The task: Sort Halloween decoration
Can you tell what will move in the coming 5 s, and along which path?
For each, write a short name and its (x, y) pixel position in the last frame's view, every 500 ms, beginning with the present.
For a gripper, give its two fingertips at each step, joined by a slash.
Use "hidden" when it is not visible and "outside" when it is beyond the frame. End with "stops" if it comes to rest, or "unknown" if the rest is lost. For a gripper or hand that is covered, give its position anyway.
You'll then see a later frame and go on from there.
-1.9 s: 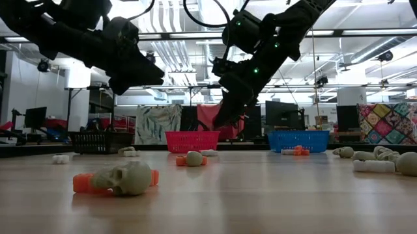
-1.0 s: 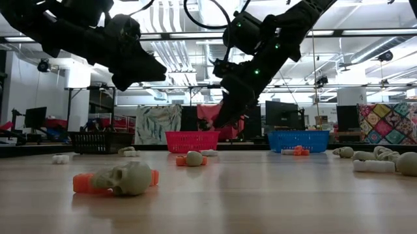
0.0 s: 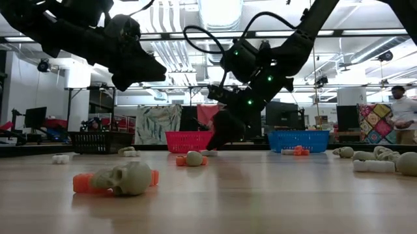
white bone-shaped piece: (210, 153) (209, 153) (208, 153) (200, 135) (180, 88) (171, 67) (171, 66) (171, 67) (172, 69) (148, 79) (125, 99)
robot's left gripper: (164, 77)/(165, 72) (164, 77)/(165, 72) (164, 77)/(165, 72) (165, 77)/(165, 72) (167, 65)/(165, 60) (172, 75)/(169, 67) (172, 67)/(169, 59) (171, 68)/(171, 66) (171, 67)/(171, 67) (150, 86)/(150, 86) (120, 96)/(120, 96)
robot's right gripper: (208, 149)/(212, 146) (208, 158)/(211, 156) (209, 158)/(211, 157) (205, 144)/(206, 144) (183, 88)/(184, 88) (175, 65)/(175, 65) (175, 67)/(175, 67) (176, 67)/(176, 68) (176, 67)/(177, 72) (189, 75)/(193, 79) (196, 76)/(199, 80)

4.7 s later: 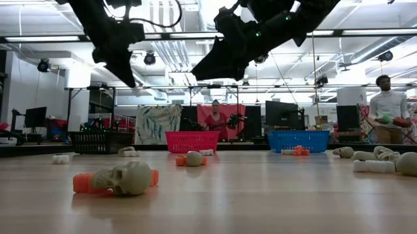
white bone-shaped piece: (136, 84) (118, 109) (108, 124) hidden hidden hidden hidden hidden hidden hidden hidden
robot's left gripper: (132, 86)/(132, 86) (110, 106)/(110, 106) (111, 126)/(111, 126) (110, 132)/(111, 133) (112, 126)/(115, 129) (138, 84)/(141, 84) (157, 58)/(159, 57) (157, 62)/(159, 60) (157, 62)/(159, 60) (157, 62)/(159, 60) (161, 57)/(163, 55)
robot's right gripper: (194, 73)/(197, 77) (197, 78)/(200, 82) (198, 79)/(201, 83) (199, 81)/(202, 85) (200, 83)/(203, 87) (202, 85)/(206, 92) (245, 121)/(250, 126) (328, 142)/(332, 141) (336, 145)/(342, 142) (346, 156)/(349, 154) (341, 155)/(342, 154)

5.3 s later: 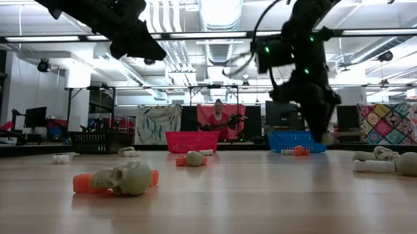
small beige skull: (324, 138) (229, 99) hidden hidden hidden hidden hidden hidden hidden hidden hidden
robot's left gripper: (162, 58)/(164, 56) (168, 47)/(170, 44) (169, 40)/(172, 37) (167, 35)/(169, 31) (167, 36)/(169, 32) (166, 37)/(169, 33) (165, 41)/(167, 37) (154, 62)/(157, 59) (147, 93)/(149, 91) (130, 124)/(132, 121) (77, 127)/(78, 126)
robot's right gripper: (318, 140)/(319, 140) (223, 98)/(224, 100) (197, 75)/(199, 76) (189, 93)/(191, 94) (196, 132)/(198, 132) (197, 133)/(199, 133) (196, 131)/(200, 133) (201, 105)/(204, 107) (229, 81)/(230, 84) (250, 86)/(250, 89) (245, 90)/(246, 93)

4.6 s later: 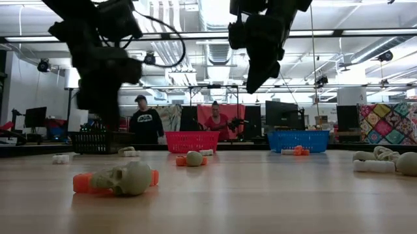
white bone-shaped piece: (61, 159) (61, 159) (61, 159) (59, 159) (58, 159) (56, 159) (54, 159) (52, 159) (14, 160) stops
robot's left gripper: (113, 129)/(115, 125) (72, 130)/(73, 129) (56, 154)/(59, 158) (65, 156)/(68, 161) (59, 156)/(61, 161) (58, 158)/(60, 164) (57, 159)/(59, 165) (59, 161)/(59, 163) (68, 151)/(68, 152) (17, 135)/(19, 138) (18, 142)/(27, 150)

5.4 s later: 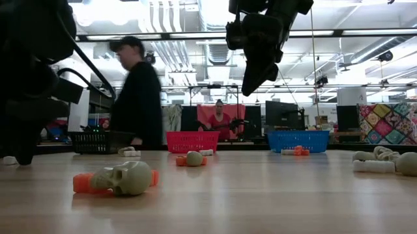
white bone-shaped piece: (14, 160) (14, 160) (13, 160) (30, 147) (98, 102) (115, 100) (104, 124) hidden hidden hidden hidden
robot's left gripper: (13, 157)/(24, 164) (15, 161)/(23, 166) (24, 163)/(25, 164) (43, 146)/(44, 147) (107, 101)/(108, 102) (119, 100)/(119, 100) (108, 125)/(109, 126) (107, 126)/(110, 127) (110, 122)/(114, 125) (133, 104)/(135, 105) (159, 86)/(154, 87)
robot's right gripper: (245, 90)/(246, 93) (245, 90)/(245, 93) (244, 90)/(245, 92) (246, 91)/(247, 93) (266, 93)/(266, 96) (275, 93)/(275, 95) (270, 91)/(270, 94) (269, 91)/(269, 94) (273, 88)/(272, 91) (285, 79)/(284, 84) (297, 76)/(295, 80)

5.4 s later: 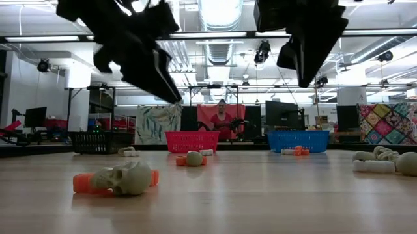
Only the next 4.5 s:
orange plastic piece: (183, 161) (183, 161) (183, 161) (183, 160) (184, 155) (182, 131) (180, 107) (179, 83) (182, 57) (186, 33)
robot's left gripper: (178, 101)/(175, 103) (181, 123)/(180, 125) (185, 145)/(178, 154) (183, 158)/(178, 167) (179, 164)/(176, 170) (177, 167)/(176, 169) (176, 156)/(176, 156) (177, 89)/(177, 89) (185, 37)/(185, 36) (190, 42)/(190, 42)
robot's right gripper: (308, 78)/(305, 82) (330, 106)/(327, 109) (334, 111)/(331, 114) (325, 103)/(322, 106) (321, 102)/(319, 106) (316, 101)/(314, 105) (279, 87)/(277, 90) (219, 37)/(218, 40) (188, 6)/(188, 9) (183, 2)/(185, 8)

